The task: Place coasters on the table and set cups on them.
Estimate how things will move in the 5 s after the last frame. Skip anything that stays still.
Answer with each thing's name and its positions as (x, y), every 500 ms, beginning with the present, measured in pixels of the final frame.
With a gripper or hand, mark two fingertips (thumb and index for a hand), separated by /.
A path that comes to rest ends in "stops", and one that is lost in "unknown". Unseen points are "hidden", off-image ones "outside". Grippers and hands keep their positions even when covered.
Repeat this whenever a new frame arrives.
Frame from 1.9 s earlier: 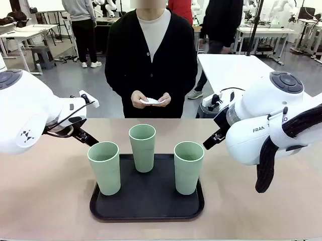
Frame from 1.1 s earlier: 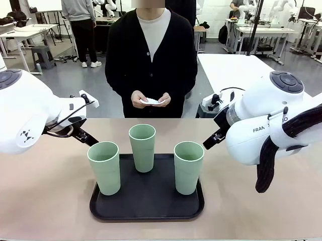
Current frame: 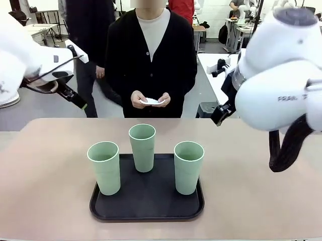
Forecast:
white paper coaster: (150, 101) (150, 102) (150, 102) (149, 102) (150, 103) (150, 104) (151, 104) (150, 124) (150, 136) stops
stack of white paper coasters: (153, 102) (153, 102) (153, 102) (152, 103) (153, 104) (154, 104) (155, 104) (158, 103) (158, 102) (152, 104) (146, 105)
hand on the left: (147, 101)/(150, 105) (146, 102)/(150, 105) (146, 102)/(149, 105) (146, 102)/(149, 106) (146, 103)/(148, 107) (145, 104)/(147, 107) (144, 104)/(146, 107) (142, 119)/(141, 122) (140, 124)/(139, 128) (141, 116)/(140, 119) (141, 107)/(142, 110)
hand on the right: (158, 101)/(153, 105) (158, 101)/(153, 105) (158, 102)/(153, 106) (158, 102)/(153, 106) (157, 103)/(153, 107) (158, 103)/(154, 108) (161, 103)/(156, 107) (163, 102)/(158, 106) (161, 101)/(157, 106) (155, 102)/(151, 107) (148, 103)/(145, 108)
robot's left gripper: (84, 109)/(67, 96) (54, 133)/(37, 115) (53, 128)/(37, 121) (11, 100)/(6, 120) (22, 88)/(20, 114) (24, 98)/(21, 124) (17, 107)/(12, 131) (16, 110)/(10, 134) (16, 109)/(10, 134) (16, 109)/(10, 134) (17, 112)/(12, 133)
robot's right gripper: (238, 112)/(217, 125) (261, 125)/(235, 146) (263, 128)/(238, 140) (306, 123)/(295, 107) (316, 133)/(315, 106) (319, 147)/(317, 121) (314, 148)/(311, 123) stops

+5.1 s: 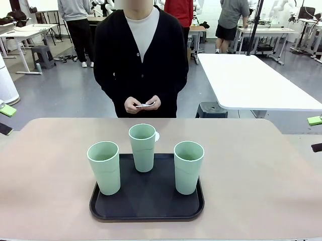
stack of white paper coasters: (145, 105) (146, 105) (150, 106) (153, 107) stops
hand on the left: (141, 105)/(142, 108) (142, 105)/(143, 109) (146, 105)/(146, 109) stops
hand on the right: (146, 103)/(143, 108) (148, 103)/(145, 108) (153, 104)/(149, 109) (157, 105)/(154, 110) (159, 106)/(158, 111) stops
robot's left gripper: (17, 115)/(14, 133) (40, 135)/(35, 128) (53, 147)/(49, 132) (52, 146)/(49, 132) (58, 148)/(70, 132) (58, 161)/(76, 145) (57, 161)/(74, 145) (58, 163)/(76, 146) (61, 165)/(77, 147) (67, 175)/(84, 156) (77, 177)/(94, 158)

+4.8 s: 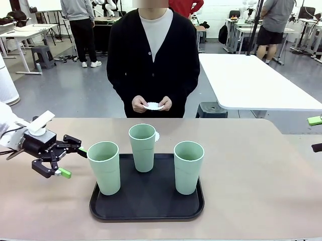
green plastic cup: (105, 167) (105, 167) (105, 167) (105, 167) (105, 168) (106, 169) (106, 166) (103, 136) (101, 116) (101, 113) (102, 112)
robot's left gripper: (73, 177)/(90, 158) (80, 177)/(97, 159) (84, 177)/(102, 159) (92, 178)/(109, 160) (98, 181)/(116, 163) (108, 179)/(116, 171) (103, 182)/(119, 167) (101, 150)/(117, 135) (99, 126)/(116, 111) stops

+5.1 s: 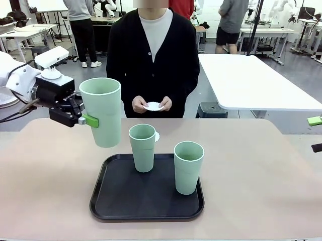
green plastic cup: (102, 111) (136, 79) (145, 68) (145, 71) (144, 82) (143, 93) (143, 101) (143, 103) (145, 105) (148, 110) (151, 115)
robot's left gripper: (103, 122)/(118, 107) (139, 85)/(147, 77) (146, 75)/(153, 68) (144, 78)/(151, 71) (135, 92)/(142, 84) (142, 105)/(147, 96) (145, 111)/(149, 102) (144, 111)/(149, 102) (144, 111)/(149, 102) (146, 113)/(149, 105) (152, 122)/(155, 114)

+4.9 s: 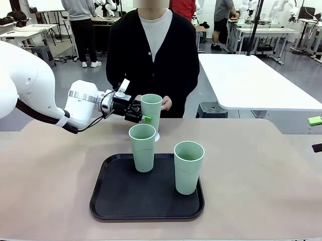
green plastic cup: (151, 114) (151, 117) (151, 119) (151, 118) (150, 119) (150, 121) stops
robot's left gripper: (152, 121)/(155, 112) (152, 124)/(155, 115) (153, 125)/(156, 117) (152, 125)/(156, 117) (151, 125)/(155, 117) (150, 129)/(154, 120) (149, 129)/(153, 121) stops

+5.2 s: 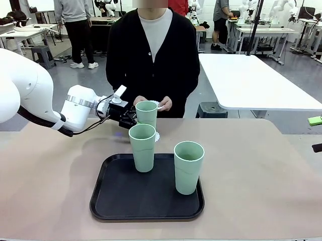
robot's left gripper: (147, 129)/(152, 119) (145, 130)/(151, 119) (144, 129)/(151, 119) (141, 128)/(149, 118) (141, 128)/(149, 118) (142, 126)/(149, 116) (141, 125)/(148, 115) (140, 125)/(147, 115) (133, 121)/(139, 111) (120, 115)/(125, 103) (97, 100)/(98, 86)

